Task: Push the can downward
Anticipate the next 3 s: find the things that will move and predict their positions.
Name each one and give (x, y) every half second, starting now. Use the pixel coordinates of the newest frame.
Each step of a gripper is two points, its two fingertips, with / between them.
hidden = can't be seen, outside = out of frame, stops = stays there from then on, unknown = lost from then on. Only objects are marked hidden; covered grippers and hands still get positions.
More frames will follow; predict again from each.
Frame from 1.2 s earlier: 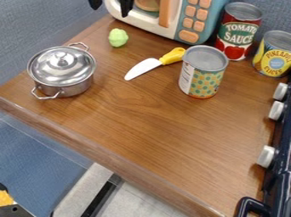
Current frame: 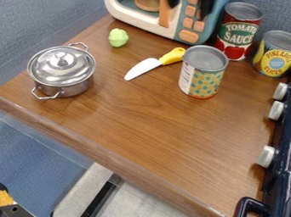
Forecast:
polka-dot can: (203, 72) (203, 72) (200, 72) (190, 78) (174, 93) (157, 112) (155, 119)
black robot gripper: (173, 7)/(202, 19) (203, 28)/(233, 41) (201, 45)/(229, 59) (188, 61)/(216, 77) (170, 77)/(200, 94) (153, 91)/(185, 109) (156, 85)/(189, 105)

